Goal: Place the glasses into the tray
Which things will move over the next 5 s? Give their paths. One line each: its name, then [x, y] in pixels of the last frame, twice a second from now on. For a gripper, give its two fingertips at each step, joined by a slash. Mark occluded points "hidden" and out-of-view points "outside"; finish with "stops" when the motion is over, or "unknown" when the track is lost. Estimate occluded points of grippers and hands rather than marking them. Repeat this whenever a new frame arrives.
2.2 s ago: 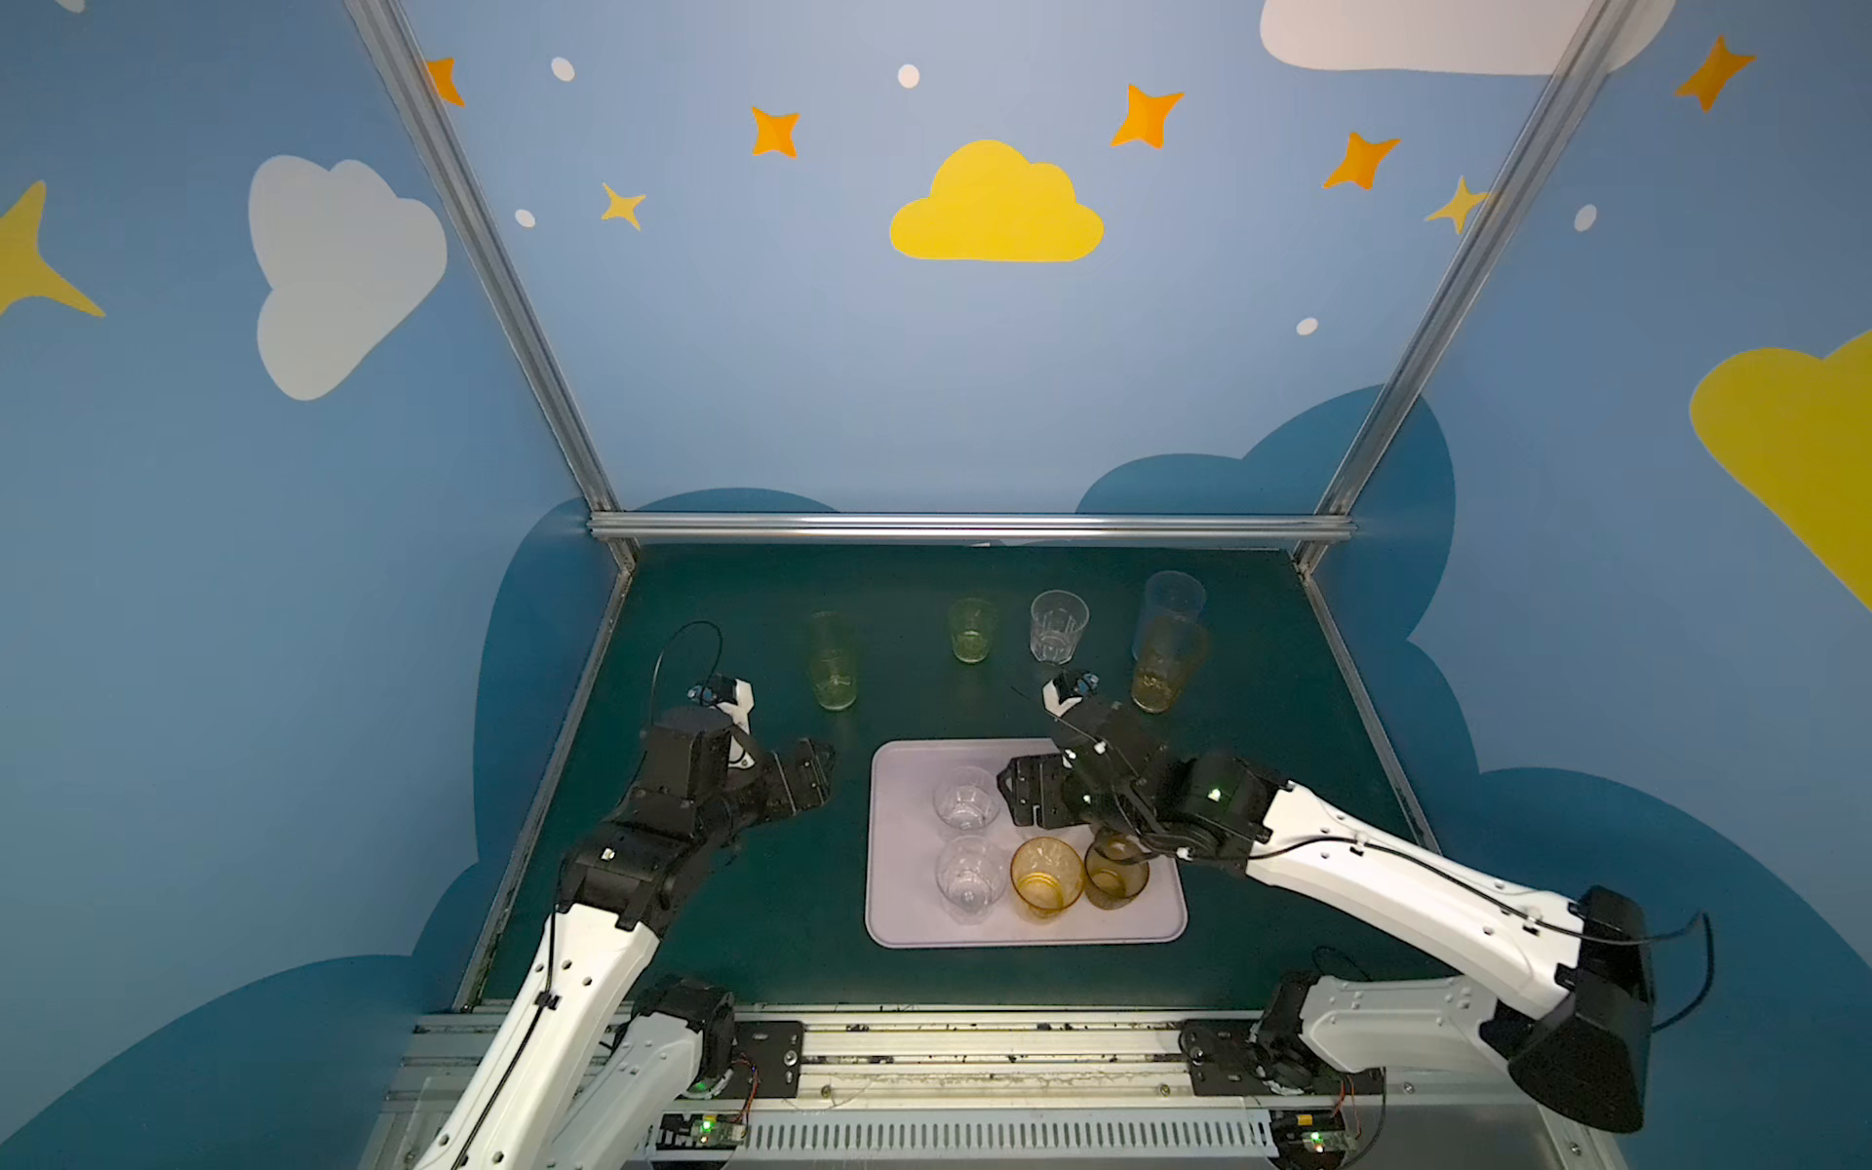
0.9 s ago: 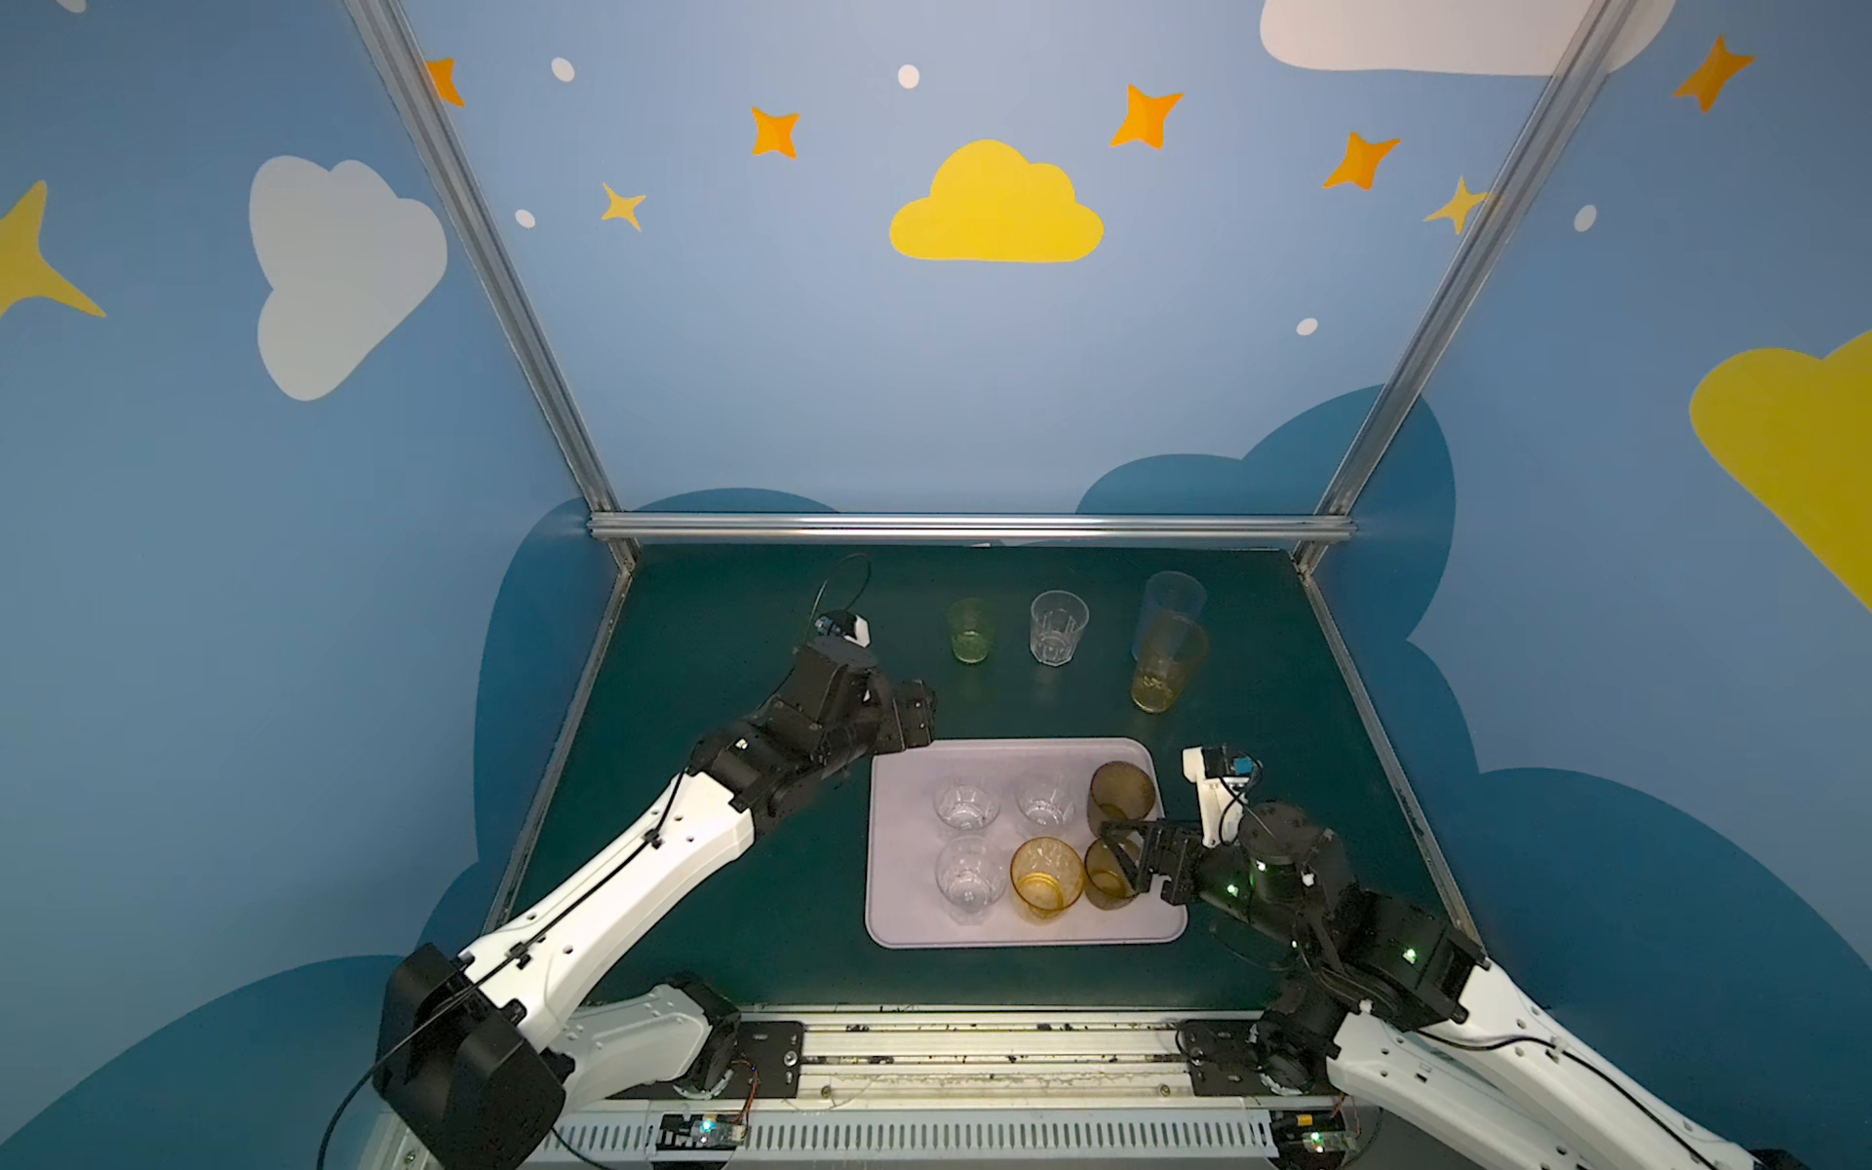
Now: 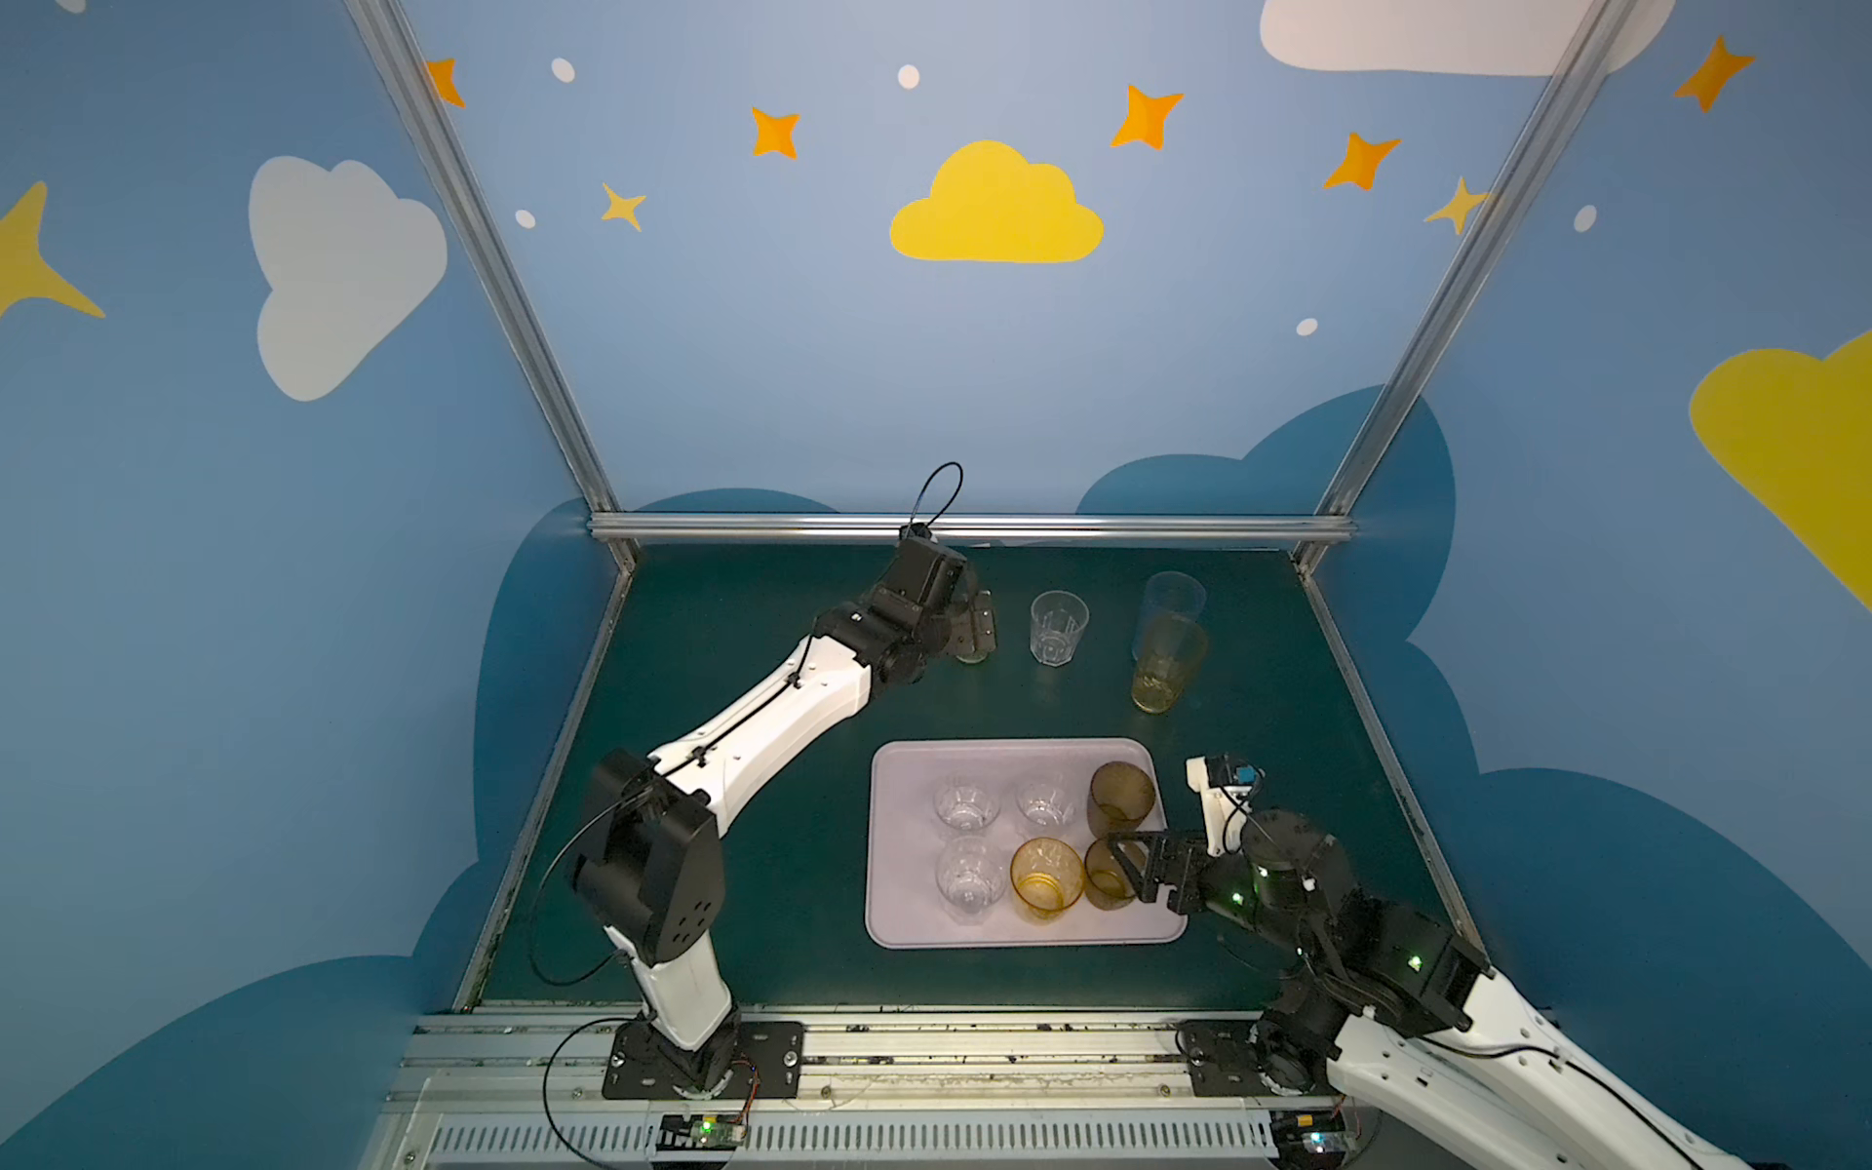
robot's left gripper: [916, 615]/[987, 613] [917, 615]/[986, 614] [916, 623]/[981, 622] [928, 617]/[985, 615] [929, 625]/[973, 624] [931, 624]/[960, 624] [940, 617]/[955, 617] [943, 628]/[952, 628] stops
robot's right gripper: [1110, 836]/[1161, 833] [1123, 860]/[1176, 859] [1140, 823]/[1196, 827] [1139, 824]/[1195, 828] [1141, 825]/[1196, 830] [1139, 831]/[1193, 838] [1139, 832]/[1192, 839] [1143, 835]/[1197, 842] [1148, 835]/[1201, 842] [1152, 834]/[1205, 841] [1140, 814]/[1194, 818]

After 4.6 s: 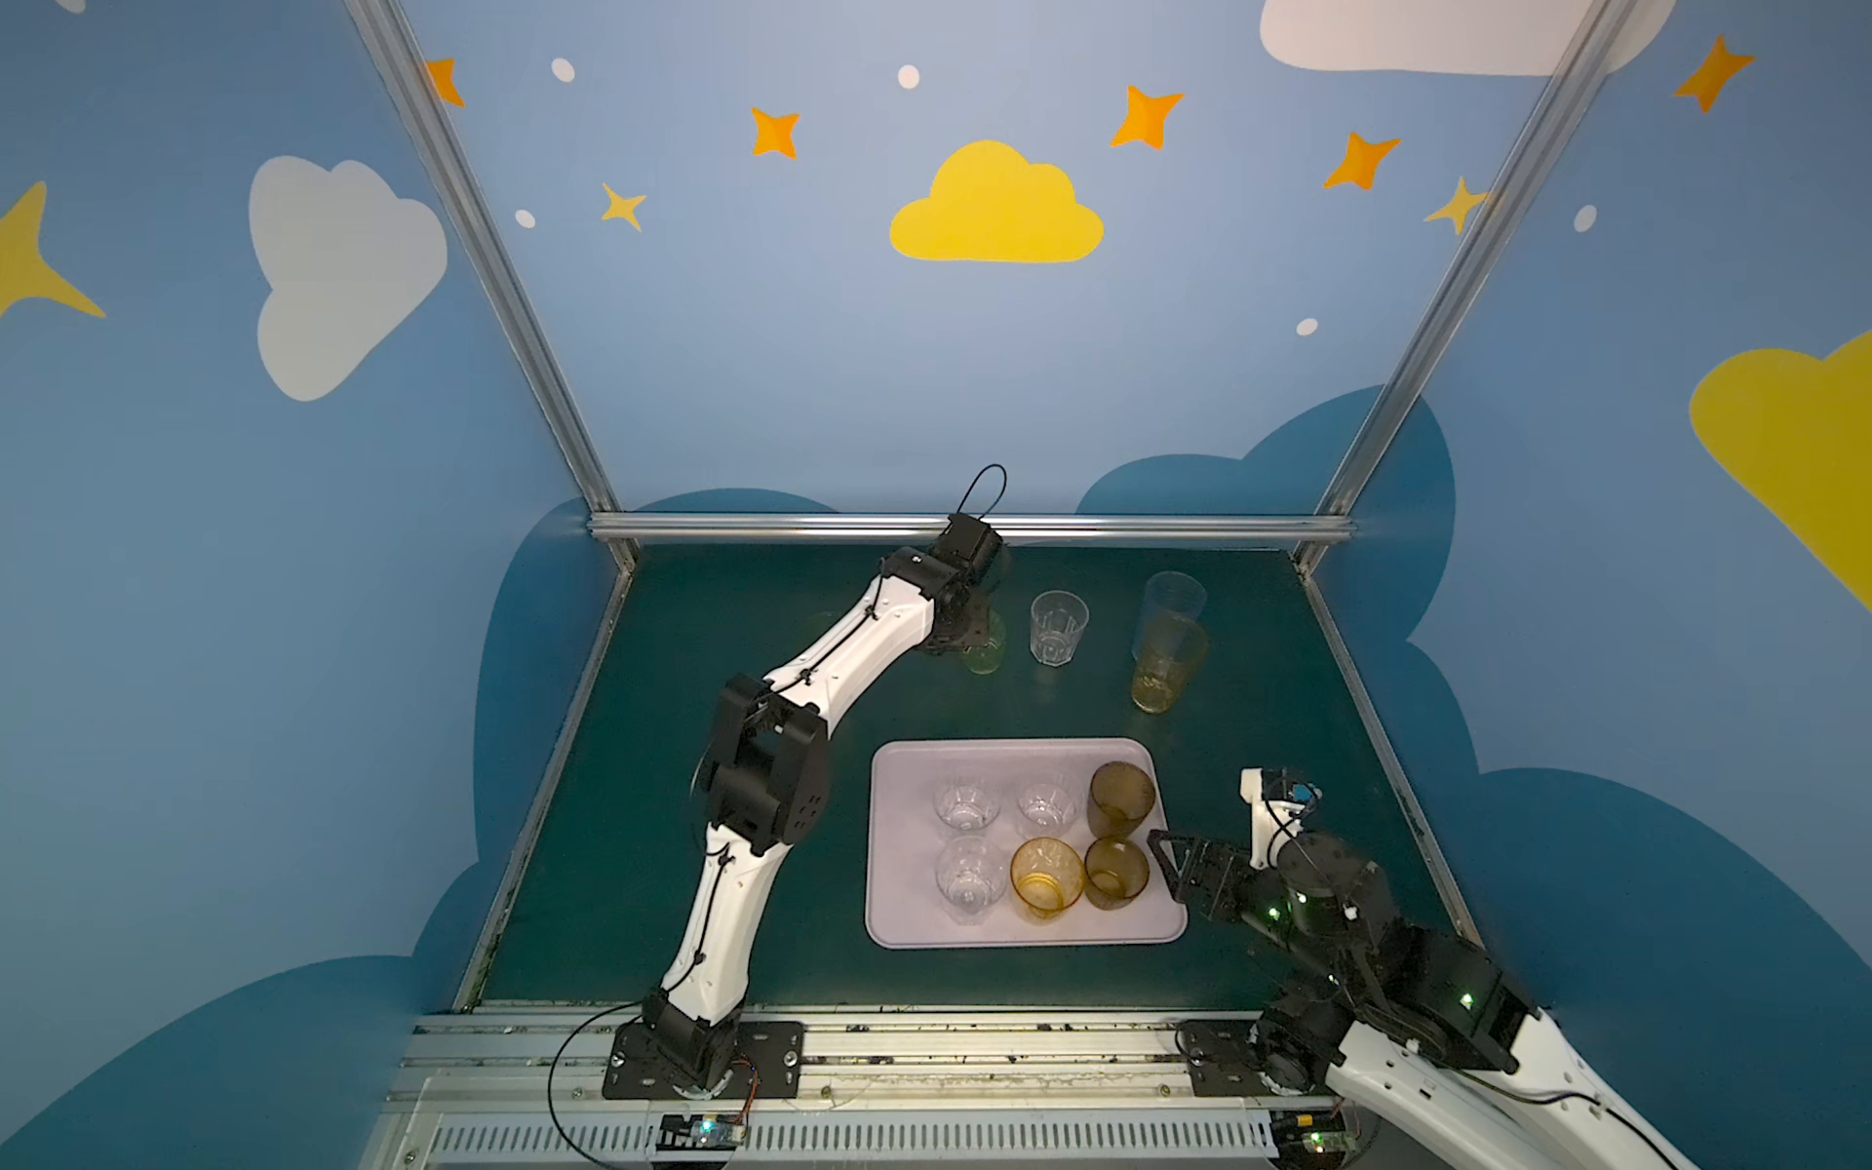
short green glass: [980, 641] [974, 649] [943, 673] [903, 725] [869, 781] [861, 824] [876, 835] [884, 844] [888, 854] [895, 867] [898, 875]
robot's left gripper: [958, 631]/[958, 631] [947, 641]/[948, 641] [911, 666]/[911, 666] [871, 724]/[872, 724] [842, 775]/[842, 775] [839, 828]/[839, 828] [855, 837]/[856, 837] [863, 846]/[864, 846] [868, 853]/[869, 853] [875, 867]/[875, 867] [873, 871]/[877, 871]
robot's right gripper: [1151, 833]/[1205, 841] [1137, 812]/[1192, 815] [1107, 806]/[1160, 803] [1083, 794]/[1132, 795] [1081, 780]/[1129, 784] [1079, 786]/[1125, 791] stops

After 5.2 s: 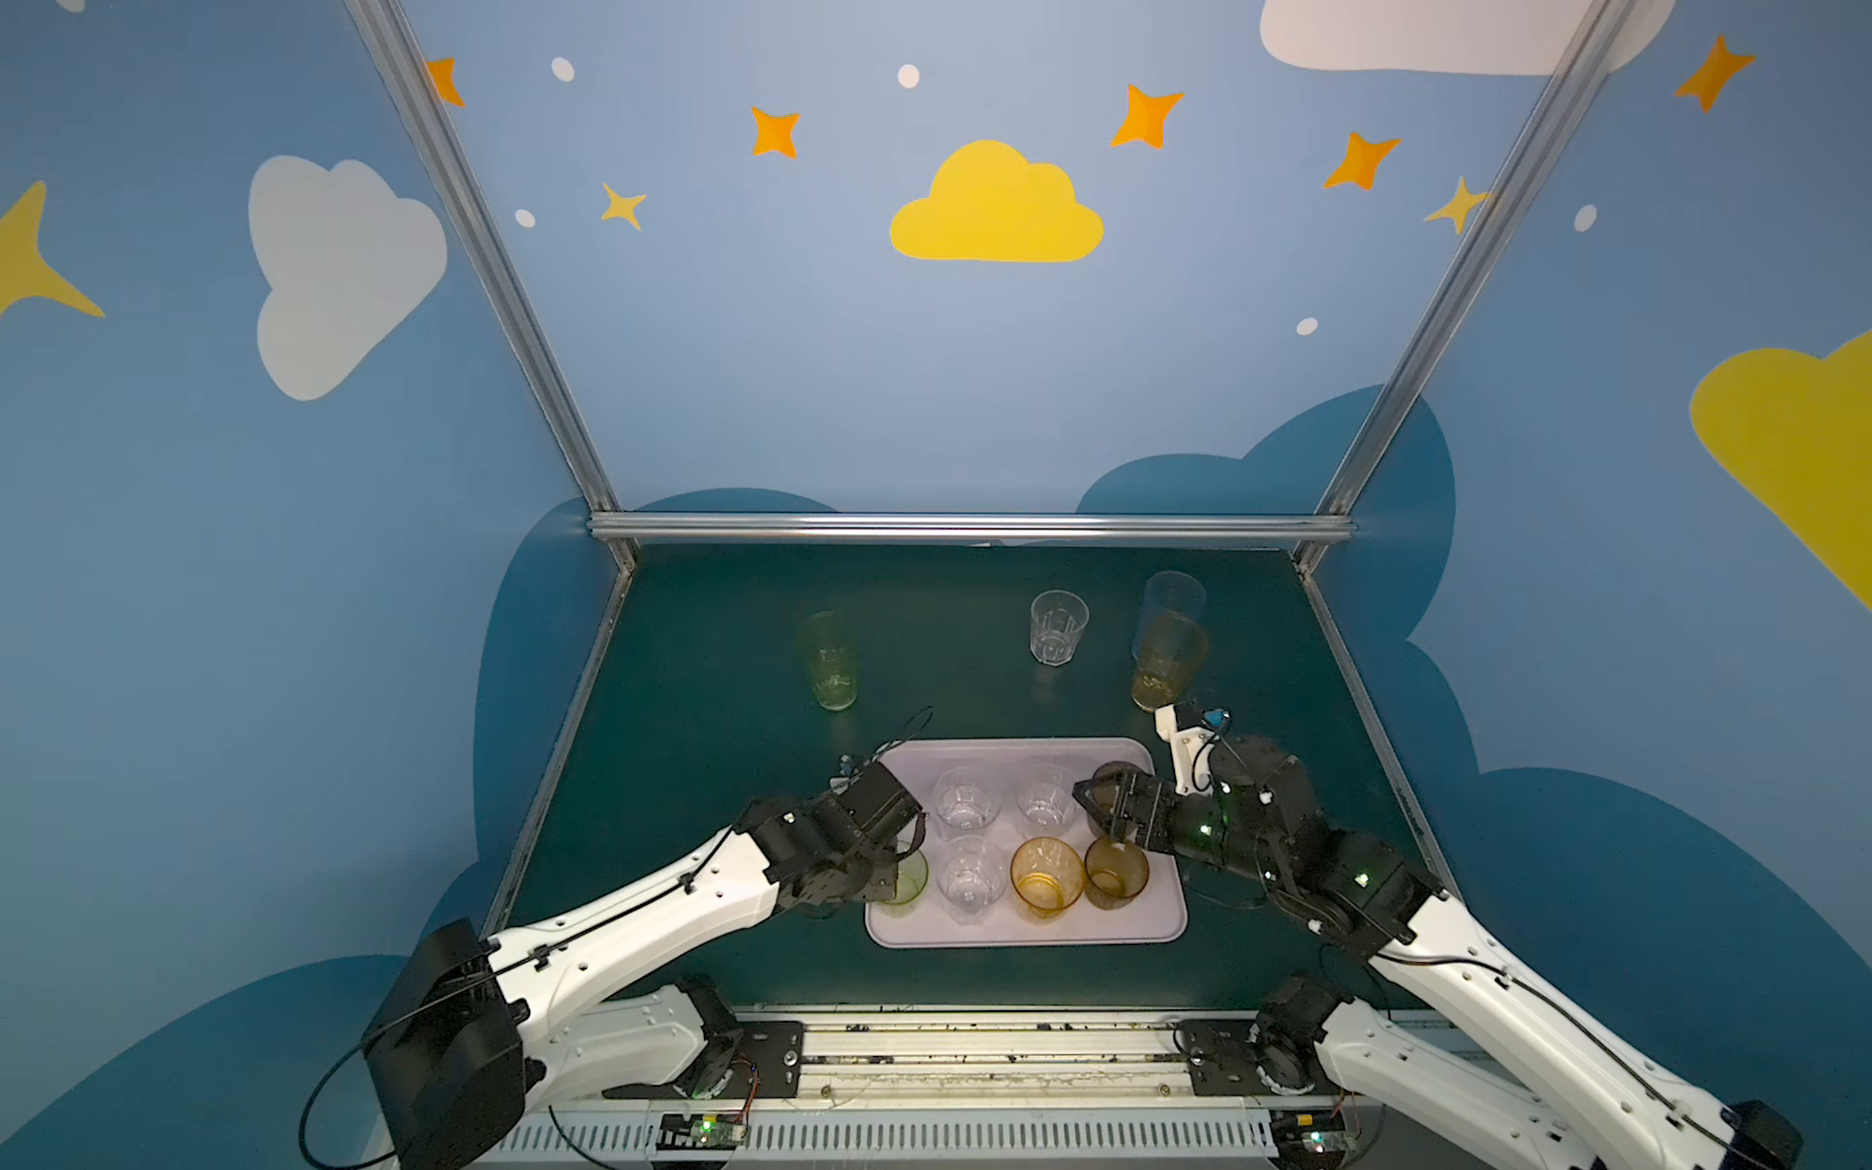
robot's left gripper: [871, 871]/[879, 872] [854, 868]/[897, 871] [828, 848]/[906, 853] [821, 804]/[898, 805] [825, 766]/[900, 766] [838, 756]/[910, 756] stops
robot's right gripper: [1077, 789]/[1123, 799] [1078, 788]/[1123, 799] [1074, 785]/[1123, 796] [1068, 701]/[1125, 710] [1071, 631]/[1130, 643] [1059, 588]/[1104, 595] [1041, 613]/[1066, 618] [1030, 614]/[1052, 617] [1021, 612]/[1040, 615] stops

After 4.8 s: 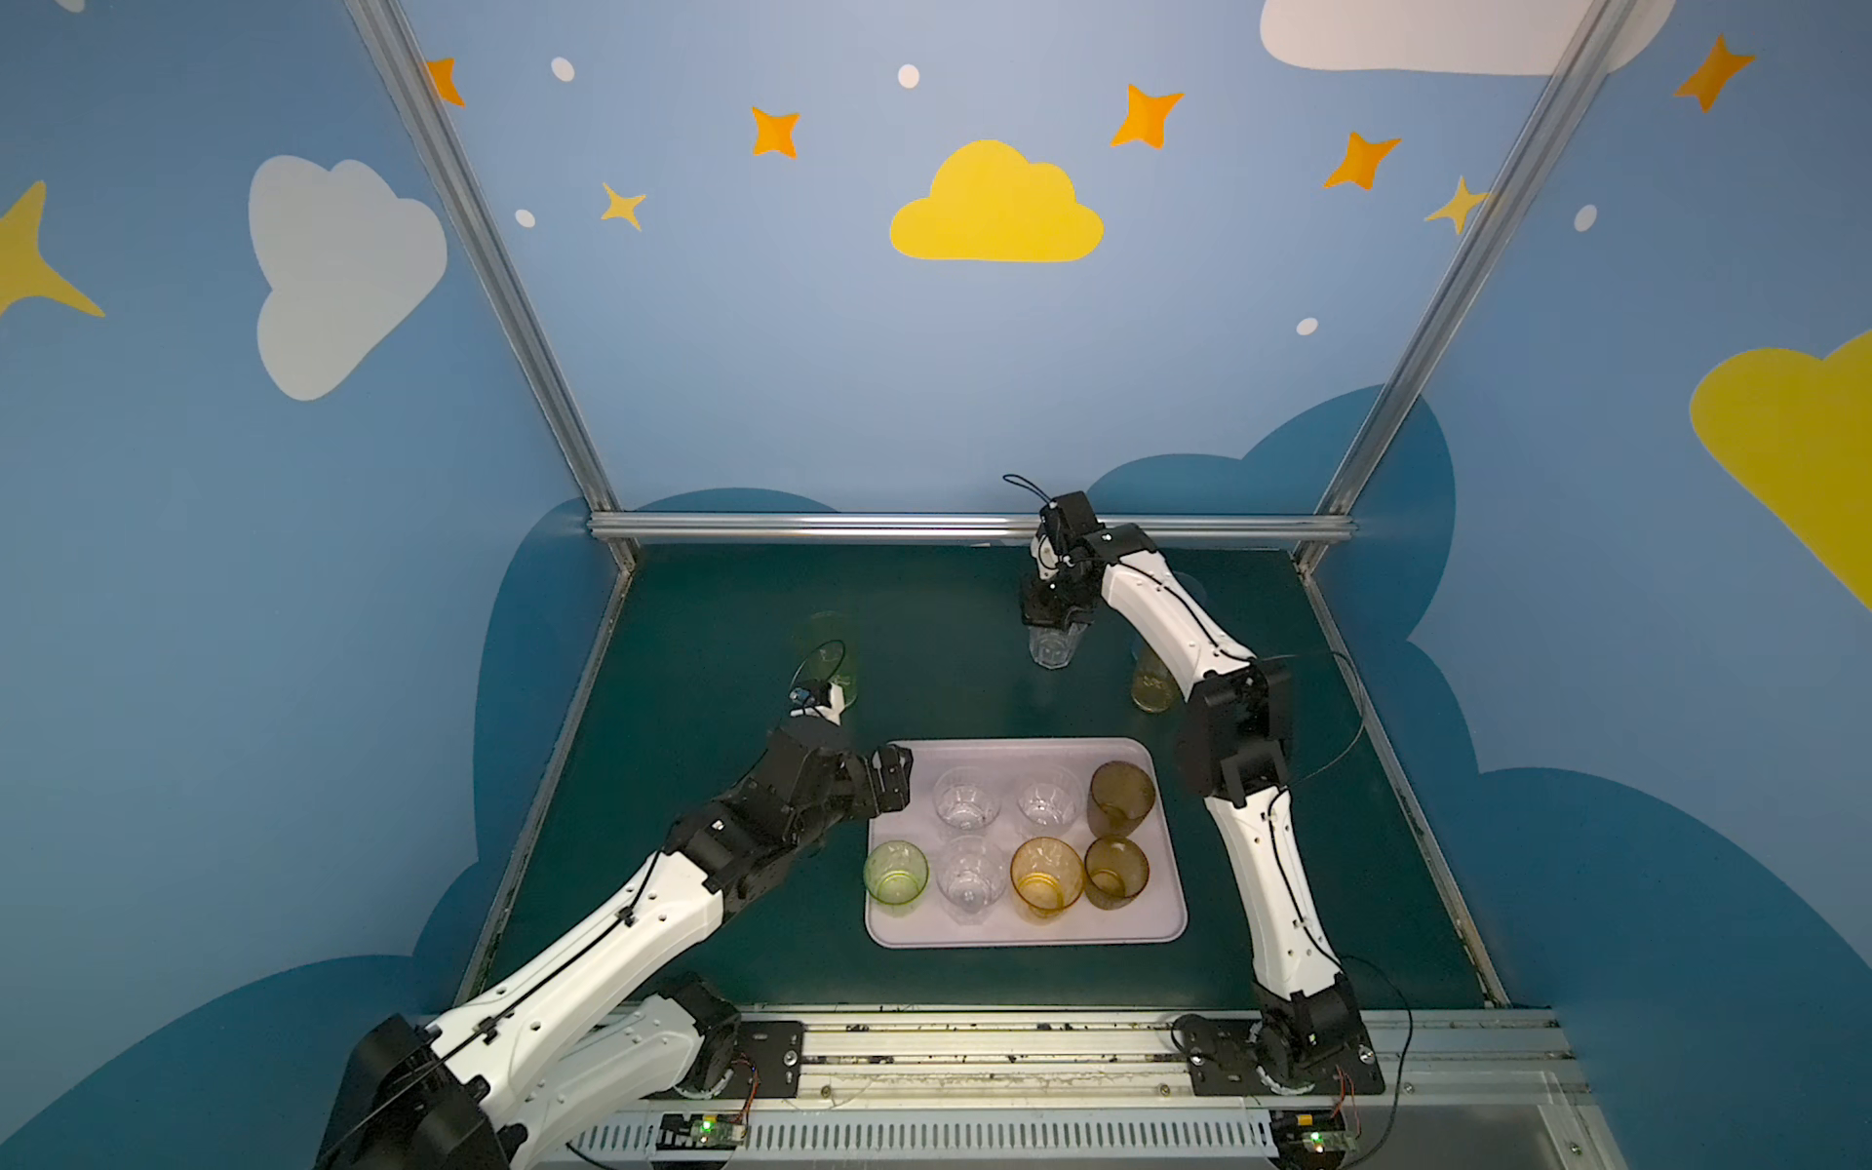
clear faceted glass: [1056, 632] [1056, 632] [1038, 620] [1030, 617] [983, 671] [936, 724] [908, 757] [895, 781] [895, 793] stops
robot's left gripper: [842, 760]/[912, 758] [835, 756]/[905, 752] [821, 767]/[890, 754] [795, 780]/[864, 767] [790, 803]/[859, 785] [770, 837]/[838, 814] [758, 846]/[826, 821] stops
robot's right gripper: [1025, 619]/[1028, 620] [1027, 620]/[1028, 620] [1014, 605]/[1015, 605] [1006, 604]/[1007, 604] [964, 657]/[965, 657] [908, 714]/[909, 714] [874, 753]/[875, 752] [872, 774]/[873, 774] [868, 788]/[869, 788] [870, 798]/[871, 797] [853, 797]/[884, 784]

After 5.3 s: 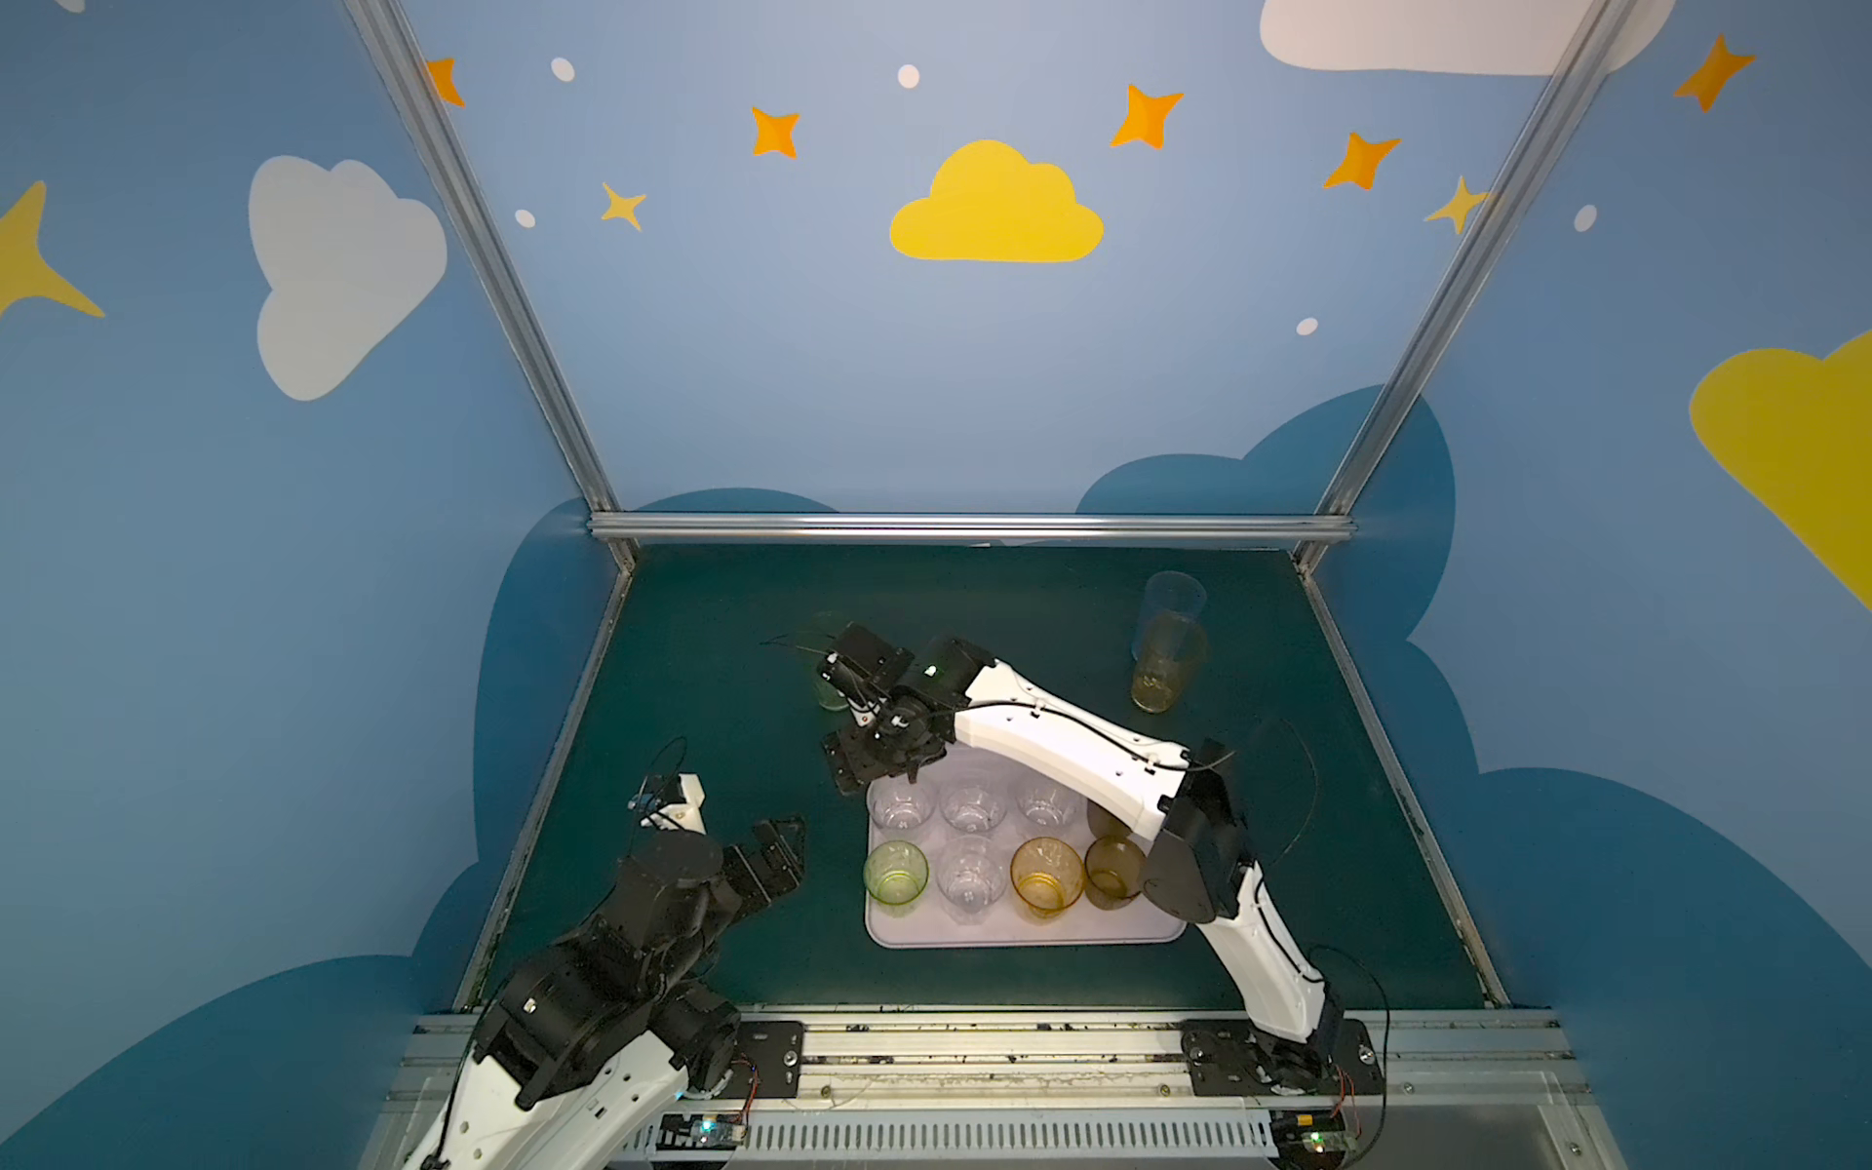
robot's left gripper: [738, 850]/[808, 825] [732, 837]/[802, 810] [759, 786]/[832, 757] [742, 706]/[817, 672] [709, 696]/[775, 653] [733, 689]/[785, 652] [768, 667]/[802, 643] [782, 655]/[806, 639] [799, 649]/[806, 645] [807, 647]/[807, 647] [819, 630]/[820, 630]
robot's right gripper: [838, 778]/[896, 756] [911, 710]/[972, 693] [1013, 720]/[1070, 706] [1086, 738]/[1141, 724] [1115, 736]/[1171, 723] [1136, 762]/[1190, 748] [1153, 787]/[1210, 777] stops

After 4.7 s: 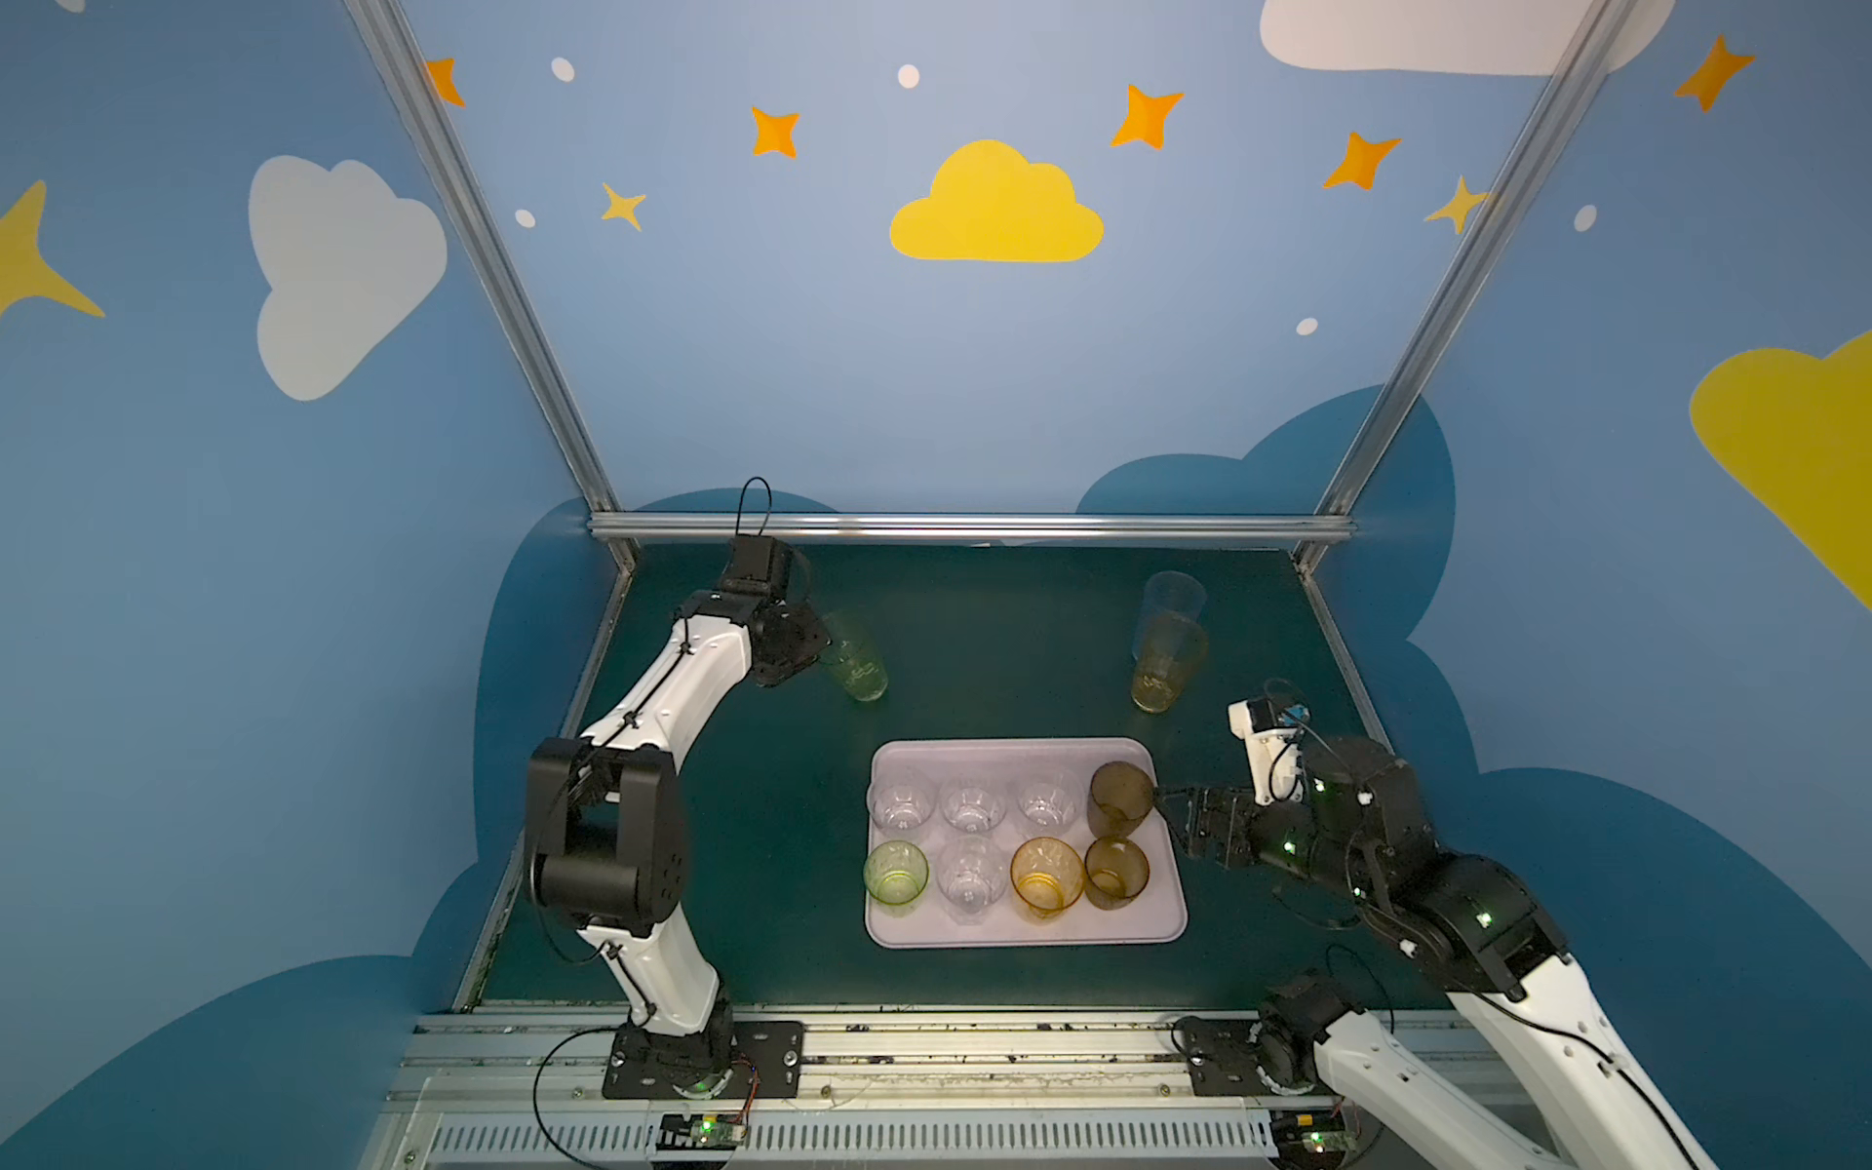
tall green glass: [848, 655] [856, 641] [866, 656] [890, 675] [918, 690] [927, 702] [918, 714] [914, 718] stops
robot's left gripper: [814, 647]/[814, 647] [816, 626]/[816, 626] [822, 647]/[822, 647] [850, 666]/[851, 666] [880, 676]/[880, 676] [890, 685]/[890, 685] [885, 696]/[885, 696] [881, 701]/[881, 701] [879, 711]/[879, 711] [877, 713]/[883, 713] [863, 714]/[894, 712]
robot's right gripper: [1153, 792]/[1210, 787] [1142, 780]/[1199, 782] [1131, 764]/[1187, 772] [1128, 747]/[1182, 758] [1139, 749]/[1192, 761] [1142, 758]/[1195, 771] stops

